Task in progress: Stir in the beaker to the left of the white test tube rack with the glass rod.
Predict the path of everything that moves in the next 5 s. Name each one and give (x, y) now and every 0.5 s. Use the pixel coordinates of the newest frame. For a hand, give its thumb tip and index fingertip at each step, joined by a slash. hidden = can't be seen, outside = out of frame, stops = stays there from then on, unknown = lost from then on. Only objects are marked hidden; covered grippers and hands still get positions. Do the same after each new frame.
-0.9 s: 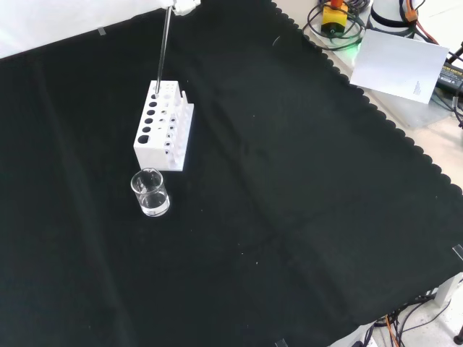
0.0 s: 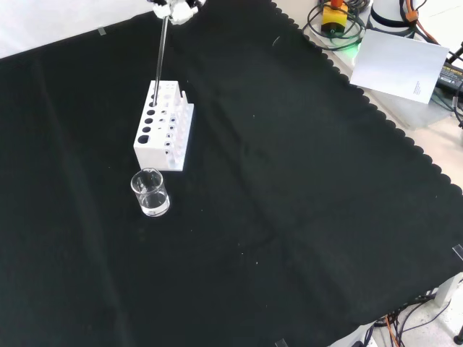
glass rod: (161, 53) (160, 61) (159, 70) (154, 78) (134, 93) (137, 114) (140, 118) (139, 123) (141, 131) (148, 140) (154, 149)
white robot hand: (175, 14)/(162, 11) (173, 21)/(160, 19) (171, 29)/(157, 27) (167, 35)/(152, 35) (147, 48)/(131, 49) (147, 71)/(132, 74) (149, 76)/(134, 79) (148, 83)/(133, 87) (150, 93)/(135, 98) (155, 105)/(142, 111) (161, 118)/(148, 125)

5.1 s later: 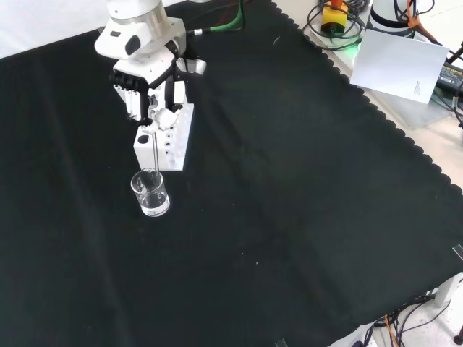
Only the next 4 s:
glass rod: (156, 151) (137, 154) (142, 145) (148, 148) (139, 153) (134, 149) (146, 147) (149, 154) (141, 157)
white robot hand: (162, 120)/(149, 127) (143, 123)/(130, 130) (148, 113)/(135, 119) (154, 114)/(141, 122) (144, 122)/(132, 130) (137, 117)/(124, 125) (151, 114)/(139, 121) (154, 122)/(142, 131) (147, 125)/(134, 134)

